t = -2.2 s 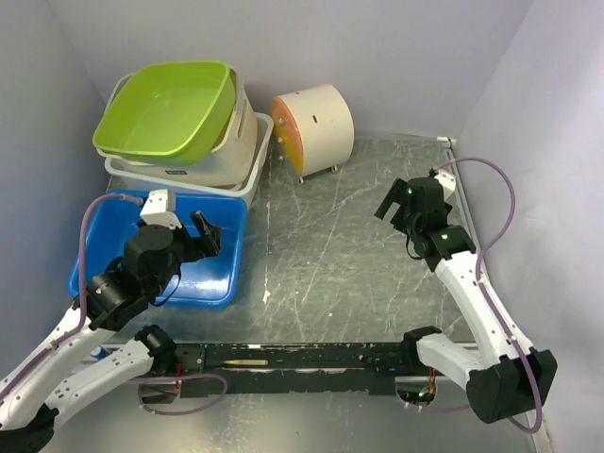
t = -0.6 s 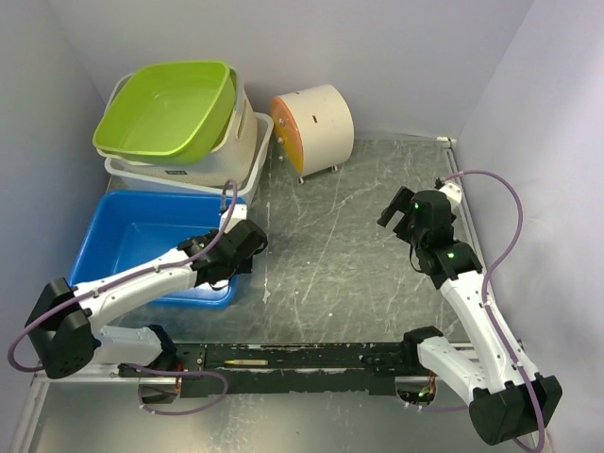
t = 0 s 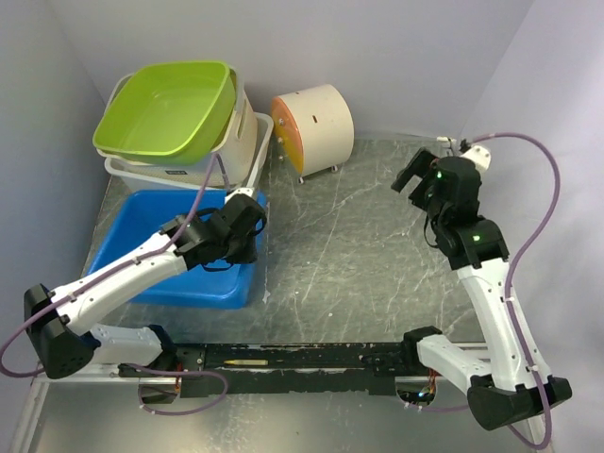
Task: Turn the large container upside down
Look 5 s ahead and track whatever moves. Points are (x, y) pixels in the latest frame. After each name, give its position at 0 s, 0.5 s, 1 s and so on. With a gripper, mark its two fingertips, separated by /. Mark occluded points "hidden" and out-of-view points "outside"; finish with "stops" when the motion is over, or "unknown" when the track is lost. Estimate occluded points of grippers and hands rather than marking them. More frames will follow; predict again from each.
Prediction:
blue plastic tub: (177, 249) (243, 248) (338, 224) (371, 223) (354, 228) (328, 232) (348, 254) (350, 268) stops
robot's left gripper: (251, 256)/(256, 256) (297, 242)/(302, 241) (355, 205)/(358, 201) (370, 198)/(371, 193) (321, 197)/(320, 192) (284, 215)/(287, 203) (276, 248)/(289, 237) (262, 260)/(283, 252) (270, 277)/(293, 276) (279, 280)/(301, 281) (278, 277)/(301, 281)
robot's right gripper: (402, 173)/(436, 192) (425, 154)/(461, 177) (469, 142)/(504, 173) (462, 143)/(498, 173) (451, 148)/(487, 175) (421, 156)/(459, 174) (410, 170)/(449, 183) (396, 188)/(435, 197) (396, 233)/(431, 250) (402, 246)/(433, 269) (410, 242)/(437, 270)

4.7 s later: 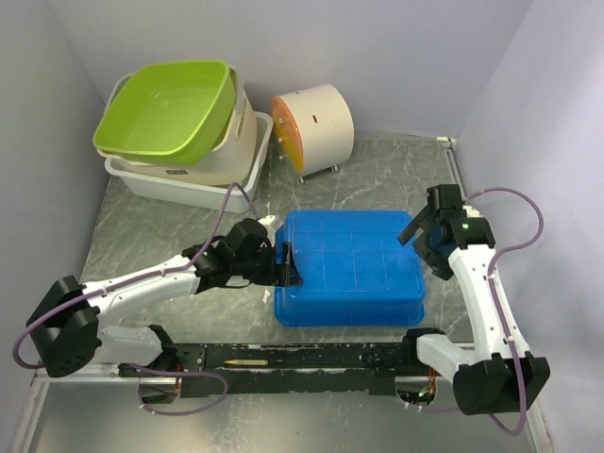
blue plastic tub: (350, 268) (350, 268) (355, 270) (373, 265) (377, 261) (377, 260) (377, 260) (377, 260) (377, 260) (377, 246) (384, 237)
robot's left gripper: (279, 279)/(301, 281) (282, 279)/(305, 283) (289, 285)/(309, 290) (311, 297)/(329, 308) (345, 295)/(362, 313) (316, 246)/(336, 256) (316, 232)/(337, 243) (313, 228)/(333, 240) (315, 228)/(335, 241) (318, 239)/(335, 250) (342, 256)/(358, 267)
robot's right gripper: (406, 245)/(435, 271) (421, 247)/(448, 277) (414, 267)/(439, 299) (400, 256)/(422, 287) (413, 205)/(440, 230) (409, 230)/(438, 253) (406, 242)/(436, 265) (406, 248)/(435, 272) (401, 257)/(428, 282) (400, 239)/(427, 262) (412, 182)/(440, 202)

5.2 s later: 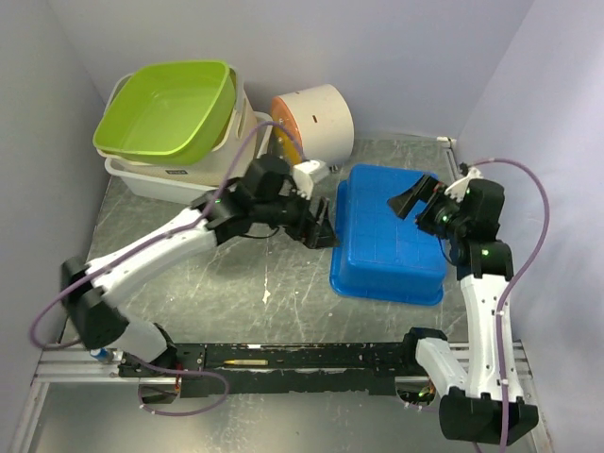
blue plastic tub: (389, 234) (389, 234) (391, 227) (399, 209) (410, 201) (414, 201) (414, 201) (419, 200) (432, 199) stops
robot's left gripper: (321, 231)/(339, 244) (274, 228)/(299, 237) (268, 226)/(295, 232) (266, 228)/(293, 233) (262, 227)/(289, 233) (254, 232)/(281, 239) (249, 238)/(276, 244) (245, 245)/(272, 251) (244, 249)/(271, 255) (252, 242)/(279, 249) (253, 239)/(280, 247)
robot's right gripper: (389, 201)/(416, 215) (367, 244)/(388, 259) (327, 275)/(355, 284) (366, 239)/(392, 258) (324, 231)/(353, 241) (345, 193)/(374, 206) (337, 184)/(368, 194) (341, 187)/(371, 195) (361, 167)/(389, 179) (401, 210)/(429, 232) (417, 217)/(432, 243)

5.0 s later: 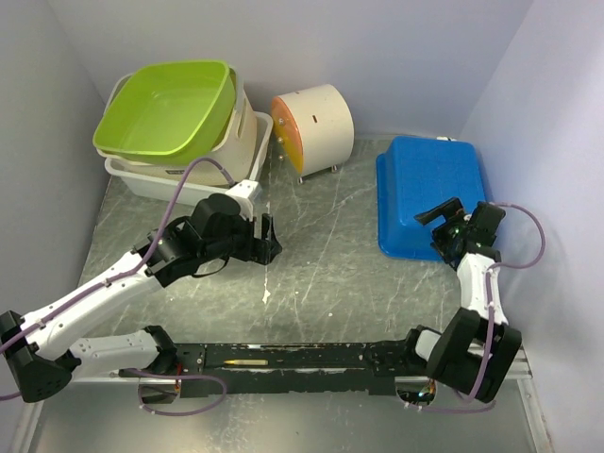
blue plastic tub: (431, 198) (427, 178) (425, 168) stops
green plastic basin: (166, 113) (166, 113) (166, 113) (166, 113) (167, 113) (169, 113) (177, 103) (203, 73) (278, 161) (351, 248) (339, 241)
robot's left gripper: (253, 238)/(280, 246) (251, 232)/(279, 240) (240, 209)/(272, 218) (200, 130)/(238, 133) (186, 116)/(218, 118) (213, 122)/(217, 123) (202, 101)/(203, 102) (194, 94)/(195, 94) (262, 174)/(262, 174) (337, 246)/(337, 246) (327, 228)/(327, 227)
robot's right gripper: (417, 216)/(432, 243) (422, 192)/(436, 217) (417, 175)/(434, 198) (409, 179)/(432, 200) (406, 188)/(429, 210) (404, 189)/(427, 210) (405, 191)/(428, 212) (411, 188)/(435, 210) (447, 169)/(475, 196) (475, 159)/(505, 191) (469, 162)/(500, 192)

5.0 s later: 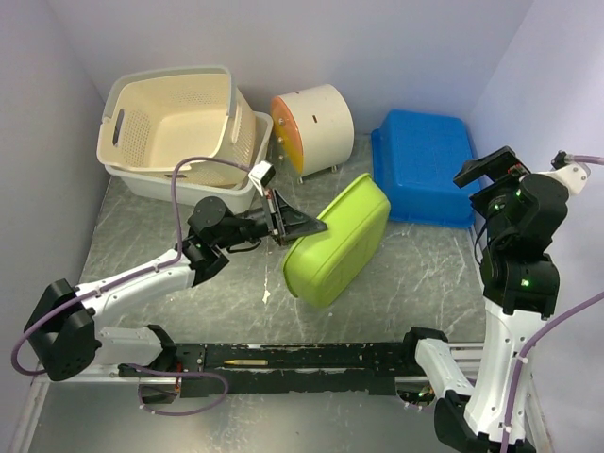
green plastic basin: (338, 241) (320, 241) (305, 253) (311, 271) (321, 283) (322, 288) (322, 288) (325, 274) (329, 263) (332, 262) (352, 272)
robot's left gripper: (325, 225)/(325, 224) (297, 212)/(297, 212) (263, 221)/(262, 220) (256, 236)/(256, 231) (255, 269)/(264, 255) (248, 270)/(266, 256) (256, 270)/(280, 266) (257, 273)/(282, 271) (272, 259)/(294, 259) (273, 252)/(296, 250) (293, 257)/(315, 259)
robot's right gripper: (469, 161)/(500, 192) (461, 164)/(492, 193) (457, 165)/(488, 193) (454, 168)/(484, 196) (444, 172)/(474, 198) (401, 222)/(428, 245) (373, 274)/(394, 298) (364, 247)/(384, 269) (378, 227)/(402, 250) (374, 240)/(402, 258) (385, 260)/(414, 277)

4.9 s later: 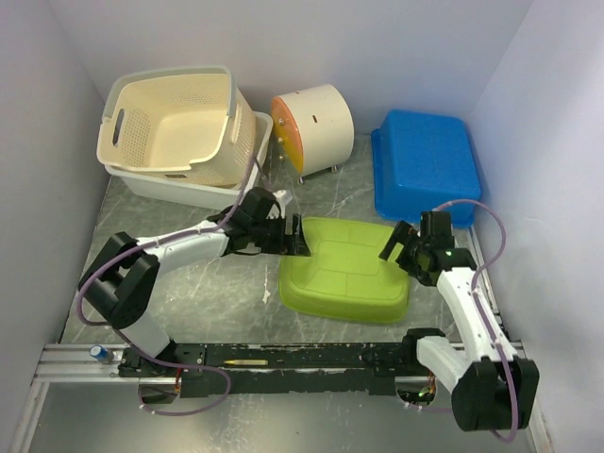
green plastic basin: (345, 270) (400, 291) (429, 282) (432, 282) (432, 282) (432, 282) (432, 282) (432, 282) (433, 282) (438, 282) (441, 283)
cream laundry basket: (177, 129) (177, 129) (177, 129) (177, 129) (177, 129) (177, 129) (177, 129) (197, 135) (253, 174) (288, 290) (286, 281)
robot's left gripper: (288, 254)/(310, 255) (338, 289)/(359, 293) (370, 281)/(389, 285) (354, 255)/(375, 267) (231, 129)/(268, 134) (211, 132)/(240, 134) (229, 130)/(229, 130) (210, 114)/(210, 114) (208, 128)/(208, 128) (229, 184)/(229, 184) (234, 195)/(236, 200)
robot's right gripper: (380, 254)/(409, 272) (404, 245)/(432, 270) (422, 220)/(449, 248) (435, 211)/(464, 241) (421, 199)/(446, 227) (422, 201)/(448, 228) (421, 202)/(448, 230) (418, 204)/(445, 231) (415, 204)/(442, 230) (412, 205)/(439, 230) (378, 202)/(407, 215)

